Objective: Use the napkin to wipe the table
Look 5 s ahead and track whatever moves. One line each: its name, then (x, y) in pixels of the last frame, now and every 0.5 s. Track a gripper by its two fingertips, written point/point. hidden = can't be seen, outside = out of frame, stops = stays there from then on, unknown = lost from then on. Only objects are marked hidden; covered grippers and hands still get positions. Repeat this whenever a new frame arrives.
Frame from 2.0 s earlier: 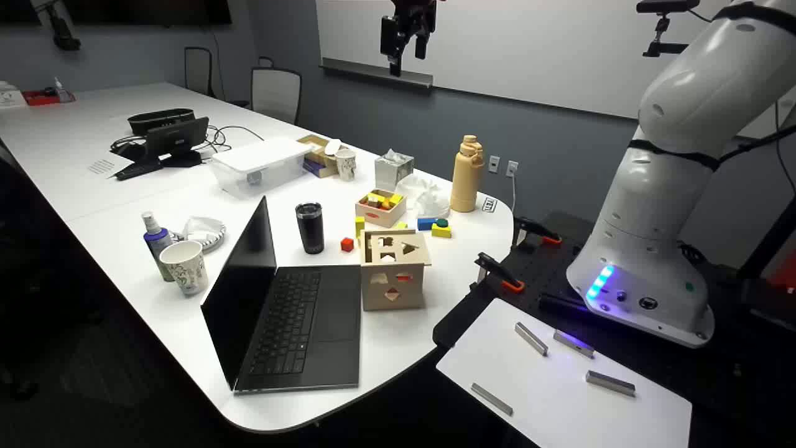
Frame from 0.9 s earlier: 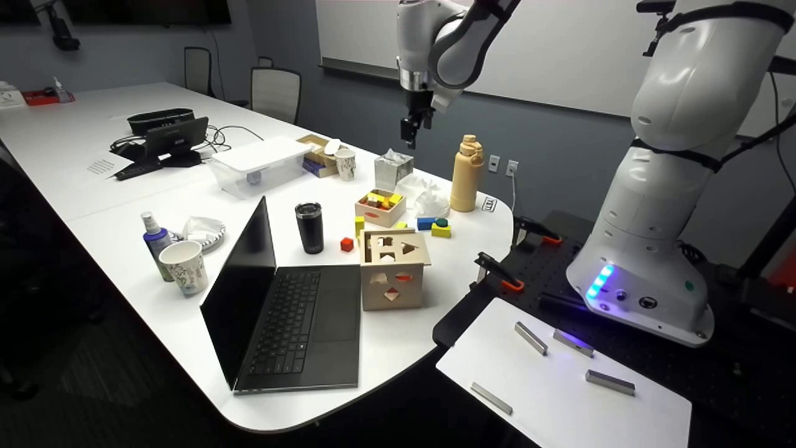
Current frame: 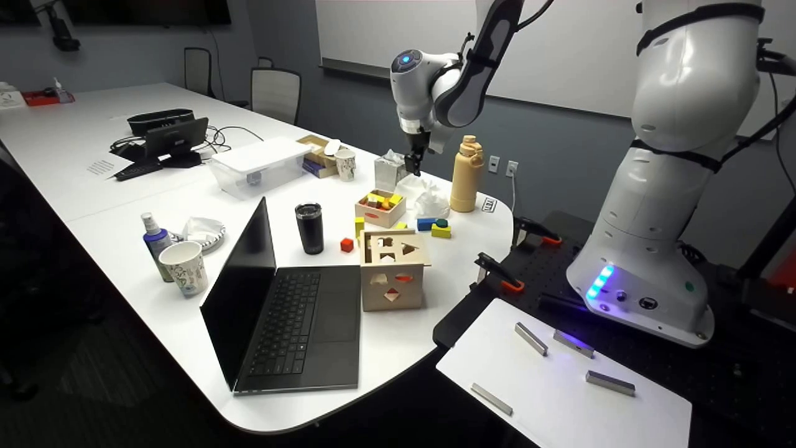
white napkin: (432, 203) (432, 203) (432, 203) (432, 204) (434, 205) (435, 206) (439, 203) (444, 200) (461, 212) (465, 233) (462, 247)
gripper: (429, 154)/(417, 174) (434, 163)/(421, 183) (431, 182)/(420, 200) (432, 189)/(421, 207) (432, 198)/(426, 209) (432, 206)/(432, 206) (436, 196)/(436, 196) (441, 193)/(441, 194) (457, 208)/(456, 208) (467, 228)/(467, 228) (462, 241)/(461, 242)

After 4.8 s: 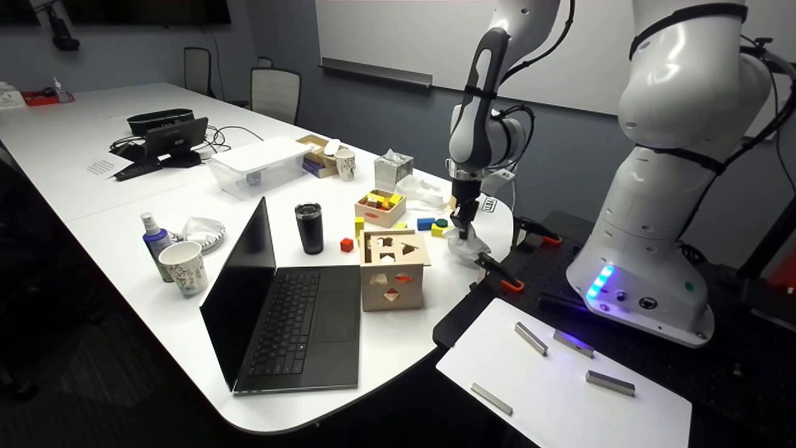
white napkin: (466, 245) (455, 250) (446, 254) (448, 255) (451, 255) (452, 251) (453, 248) (450, 253) (446, 258) (450, 258) (452, 253)
gripper: (464, 237)/(464, 237) (455, 246)/(454, 247) (438, 253)/(438, 254) (436, 258)/(436, 259) (451, 256)/(450, 256) (455, 253)/(455, 253) (447, 247)/(446, 247) (430, 249)/(430, 250) (434, 257)/(433, 257) (446, 259)/(446, 259) (448, 253)/(448, 254)

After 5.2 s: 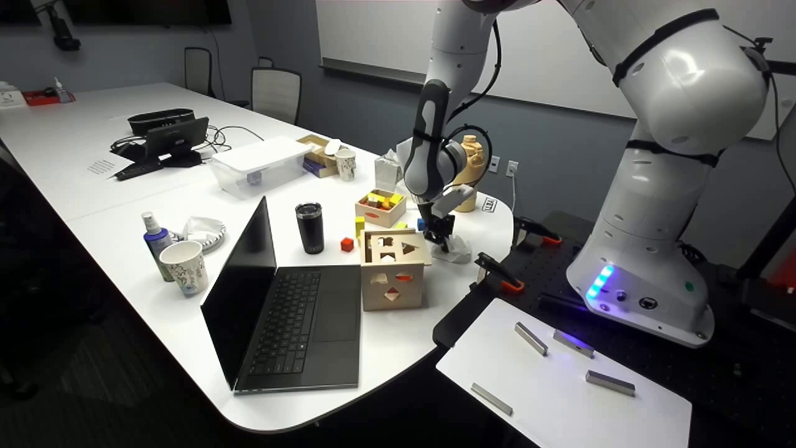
white napkin: (451, 250) (440, 245) (426, 247) (431, 248) (426, 228) (421, 207) (414, 190) (420, 190) (427, 196) stops
gripper: (447, 250)/(446, 250) (433, 244)/(433, 244) (419, 249)/(418, 249) (428, 249)/(427, 249) (424, 242)/(424, 242) (414, 203)/(414, 203) (410, 175)/(410, 176) (425, 179)/(425, 179) (435, 189)/(431, 194) (427, 178)/(416, 194) (418, 163)/(404, 180)

